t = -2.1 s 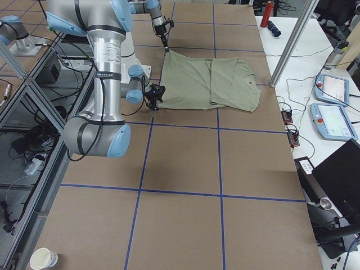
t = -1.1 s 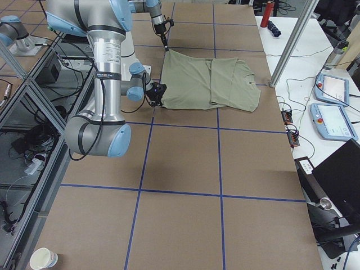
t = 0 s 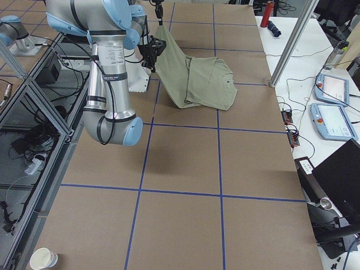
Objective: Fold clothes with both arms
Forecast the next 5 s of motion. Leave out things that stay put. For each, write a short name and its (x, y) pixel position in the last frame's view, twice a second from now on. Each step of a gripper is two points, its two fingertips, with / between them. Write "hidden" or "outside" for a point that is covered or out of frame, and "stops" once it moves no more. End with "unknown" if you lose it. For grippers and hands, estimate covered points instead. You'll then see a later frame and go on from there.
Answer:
olive green shirt: (194, 76) (202, 80) (207, 82) (209, 82) stops
robot's left gripper: (162, 26)/(162, 26) (188, 35)/(188, 35) (208, 39)/(208, 40) (220, 51)/(220, 51) (227, 50)/(227, 51) (228, 51)/(228, 51) (227, 48)/(226, 52) (211, 48)/(209, 54) (197, 54)/(196, 58) (193, 57)/(193, 59) (191, 58)/(191, 59)
robot's right gripper: (154, 72)/(154, 73) (177, 74)/(177, 74) (204, 81)/(204, 81) (225, 91)/(225, 91) (234, 98)/(233, 98) (233, 99)/(233, 100) (231, 93)/(229, 100) (227, 86)/(226, 96) stops

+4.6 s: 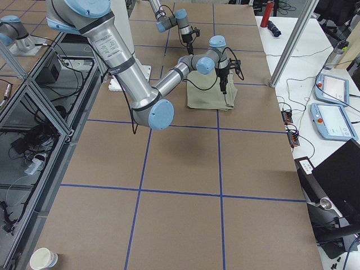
olive green shirt: (211, 83) (211, 83) (213, 81) (217, 75) (222, 70) (225, 69) (229, 68) stops
robot's left gripper: (193, 57)/(192, 59) (191, 59)/(191, 59) (190, 56)/(190, 56) (208, 47)/(208, 47) (237, 47)/(237, 47) (247, 42)/(246, 45) (236, 35)/(233, 41) (231, 39)/(228, 44) stops
robot's right gripper: (226, 84)/(225, 94) (226, 84)/(225, 94) (226, 84)/(224, 94) (225, 85)/(224, 94) (224, 83)/(223, 93) (221, 80)/(219, 90) (227, 75)/(223, 84) (227, 78)/(224, 85) (226, 82)/(223, 87) stops

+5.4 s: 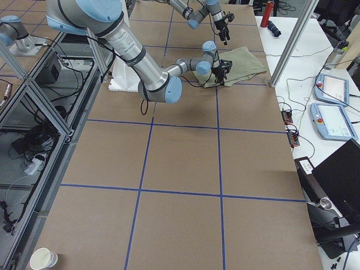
olive green shirt: (230, 68) (224, 73) (217, 78) (212, 81) (208, 83) stops
robot's right gripper: (223, 84)/(223, 86) (220, 80)/(220, 80) (203, 85)/(203, 85) (188, 92)/(188, 93) (188, 88)/(186, 94) (183, 80)/(182, 88) (170, 86)/(171, 91) (169, 88)/(170, 92) (171, 90)/(172, 92) (171, 90)/(171, 90) (172, 94)/(172, 94)

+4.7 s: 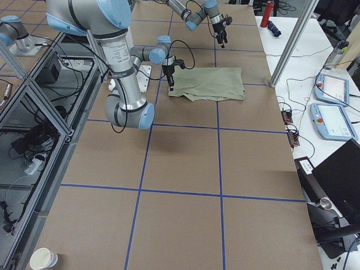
robot's left gripper: (226, 44)/(223, 49) (226, 44)/(223, 49) (226, 44)/(223, 49) (225, 44)/(222, 48) (214, 44)/(211, 47) (194, 46)/(193, 48) (181, 55)/(182, 56) (174, 63)/(177, 64) (174, 66)/(176, 68) stops
robot's right gripper: (172, 91)/(172, 91) (171, 97)/(171, 97) (165, 98)/(165, 98) (169, 92)/(168, 96) (181, 75)/(179, 86) (184, 72)/(181, 84) stops

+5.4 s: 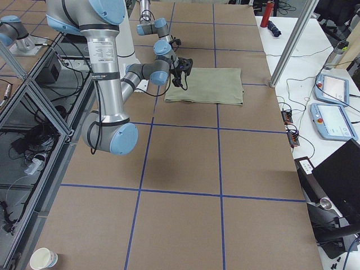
olive green shirt: (205, 86) (205, 86) (205, 86) (205, 86) (205, 86) (205, 85) (206, 85) (205, 85) (197, 81) stops
robot's left gripper: (173, 69)/(174, 70) (174, 69)/(174, 69) (174, 69)/(174, 69) (174, 69)/(174, 69) (174, 69)/(174, 69) (174, 69)/(174, 69) (174, 69)/(174, 69) (173, 68)/(174, 69) (169, 56)/(169, 56) (165, 46)/(165, 46) (183, 51)/(183, 51)
robot's right gripper: (186, 73)/(182, 86) (186, 73)/(182, 86) (186, 78)/(179, 89) (179, 81)/(173, 89) (176, 87)/(169, 94) (176, 89)/(170, 95) (175, 89)/(170, 94) (174, 90)/(173, 91) (170, 76)/(170, 77) (167, 70)/(166, 71) (179, 74)/(179, 74)

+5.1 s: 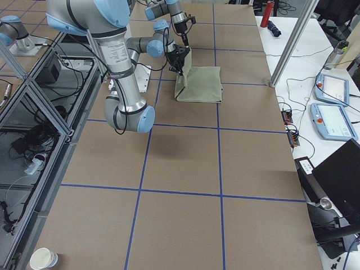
robot's left gripper: (188, 52)/(189, 52) (204, 56)/(204, 56) (211, 63)/(211, 64) (211, 65)/(211, 65) (211, 65)/(211, 65) (211, 64)/(212, 65) (213, 52)/(212, 58) stops
robot's right gripper: (182, 75)/(182, 75) (195, 79)/(195, 79) (203, 82)/(203, 83) (209, 85)/(208, 85) (210, 86)/(209, 86) (212, 87)/(210, 89) (207, 77)/(202, 85) (197, 82)/(194, 90) (206, 90)/(203, 97) (226, 99)/(222, 105) (234, 95)/(232, 102)

